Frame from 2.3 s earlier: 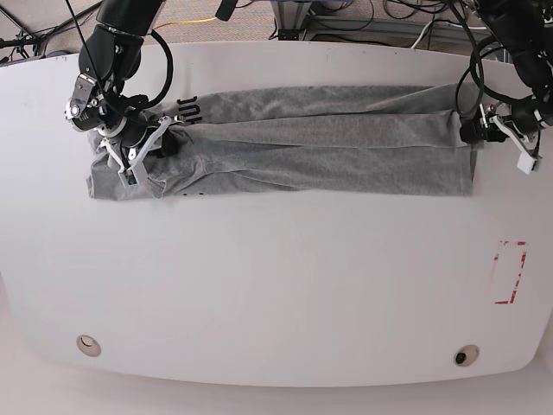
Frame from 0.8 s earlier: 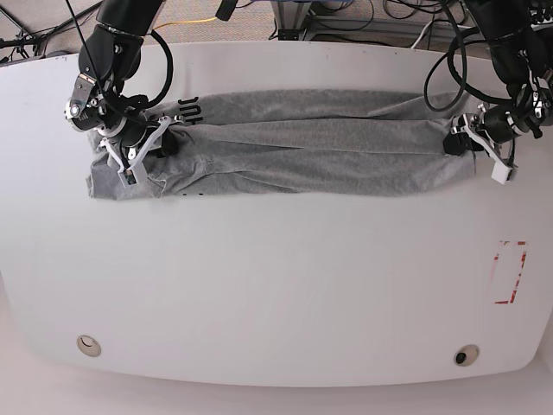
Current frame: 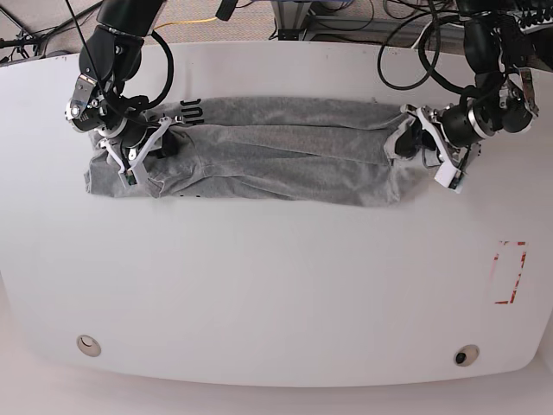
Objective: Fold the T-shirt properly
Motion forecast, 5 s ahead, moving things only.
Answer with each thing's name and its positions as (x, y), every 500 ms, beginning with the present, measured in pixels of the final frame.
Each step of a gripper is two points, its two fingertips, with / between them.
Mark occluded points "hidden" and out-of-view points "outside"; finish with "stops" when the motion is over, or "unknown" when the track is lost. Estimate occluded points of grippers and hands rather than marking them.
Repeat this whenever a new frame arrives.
grey T-shirt: (264, 151) (240, 151) (232, 151) stops
robot's left gripper: (409, 162)/(405, 161) (332, 170)/(329, 168) (302, 176)/(299, 174) (298, 183)/(281, 169) (273, 216)/(251, 194) (345, 178)/(326, 156) (333, 180)/(316, 160) (292, 205)/(274, 183) (295, 223)/(278, 198) (317, 168)/(312, 161) (308, 166)/(305, 162)

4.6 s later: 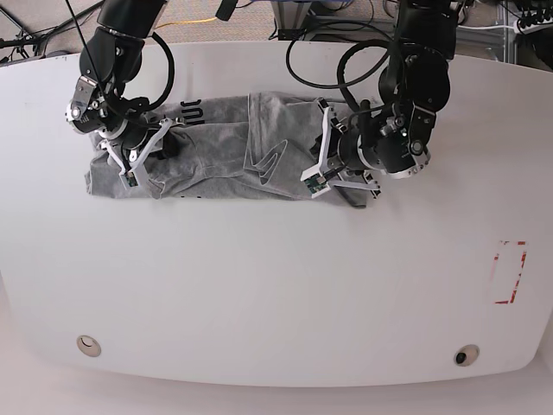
grey T-shirt: (232, 150) (232, 150) (233, 152) (233, 154) (234, 154) (233, 154) (234, 155) (235, 155) (234, 157) (232, 163) (230, 174)
robot's left gripper: (316, 164)/(312, 159) (307, 172)/(304, 167) (282, 209)/(279, 205) (277, 220)/(274, 216) (341, 171)/(337, 168) (341, 163)/(338, 161) (343, 164)/(340, 162) (348, 165)/(344, 163) (348, 167)/(344, 164) (338, 171)/(335, 169) (300, 178)/(296, 176)
robot's right gripper: (173, 155)/(167, 156) (173, 155)/(167, 157) (173, 155)/(168, 156) (173, 157)/(167, 158) (172, 177)/(138, 187) (116, 202)/(81, 201) (84, 191)/(63, 180) (115, 172)/(97, 160) (140, 165)/(131, 162) (124, 178)/(121, 178) (162, 207)/(159, 207)

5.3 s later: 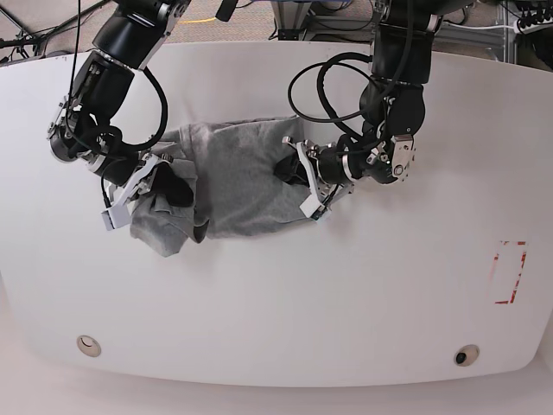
grey T-shirt: (229, 182) (235, 180) (239, 180) (249, 178) (250, 175) (256, 176) (256, 175) (256, 175) (257, 174) (259, 172) (263, 169)
robot's left gripper: (286, 176)/(283, 174) (285, 175)/(282, 173) (285, 175)/(282, 173) (285, 175)/(282, 173) (299, 181)/(295, 178) (389, 213)/(385, 210) (487, 187)/(483, 185) (485, 172)/(481, 171) (485, 171)/(480, 170) (484, 171)/(480, 170) (426, 182)/(422, 180)
robot's right gripper: (184, 206)/(182, 207) (216, 206)/(213, 207) (234, 205)/(222, 209) (264, 198)/(228, 208) (257, 186)/(217, 210) (267, 163)/(230, 195) (311, 146)/(281, 186) (312, 151)/(302, 165) (298, 165)/(297, 167) (322, 141)/(321, 143) (318, 147)/(290, 181)

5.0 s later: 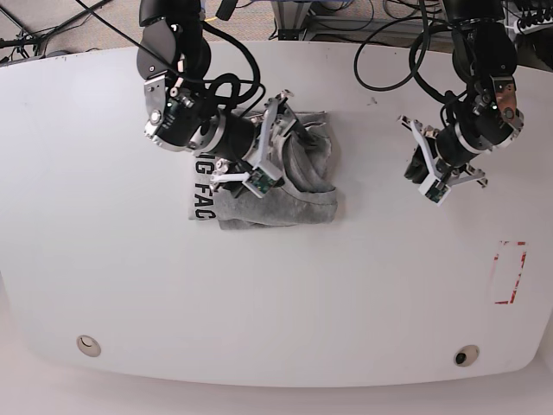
grey T-shirt: (263, 169) (262, 169) (261, 169) (271, 169) (282, 168) (286, 166) (289, 165) (290, 168) (290, 178) (415, 184) (528, 168)
robot's left gripper: (426, 182)/(422, 180) (301, 190)/(298, 186) (264, 155)/(261, 151) (314, 173)/(311, 169) (332, 215)/(329, 212) (360, 271)/(356, 267) (331, 257)/(299, 244) (305, 198)/(271, 186) (308, 190)/(278, 175) (429, 200)/(402, 184) (551, 181)/(528, 166)
robot's right gripper: (318, 147)/(290, 181) (215, 206)/(207, 211) (210, 219)/(205, 222) (222, 200)/(217, 203) (248, 144)/(243, 148) (252, 145)/(247, 149) (181, 200)/(175, 203) (165, 200)/(159, 202) (157, 200)/(150, 202) stops

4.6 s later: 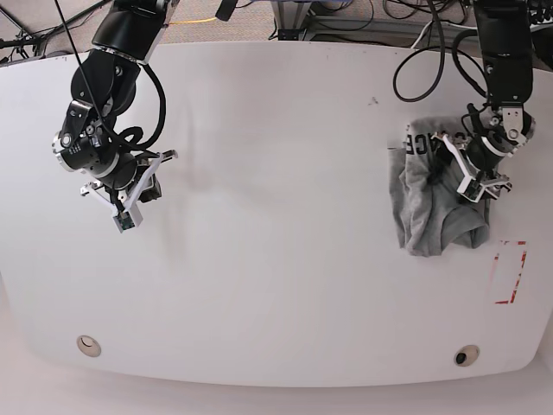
grey T-shirt: (442, 185) (550, 164) stops
robot's left gripper: (452, 197)/(426, 181) outside/(540, 164) outside/(538, 199) (513, 230)/(486, 212) (433, 230)/(402, 214) (403, 172)/(370, 159) (401, 94)/(367, 79) (399, 21)/(366, 7) (404, 9)/outside (407, 8)/(381, 1) (402, 7)/(377, 2)
robot's right gripper: (157, 198)/(151, 200) (159, 197)/(153, 199) (158, 188)/(152, 190) (159, 180)/(153, 182) (155, 200)/(149, 202) (174, 166)/(168, 169) (175, 83)/(168, 84) (181, 17)/(175, 18) outside (205, 0)/outside outside

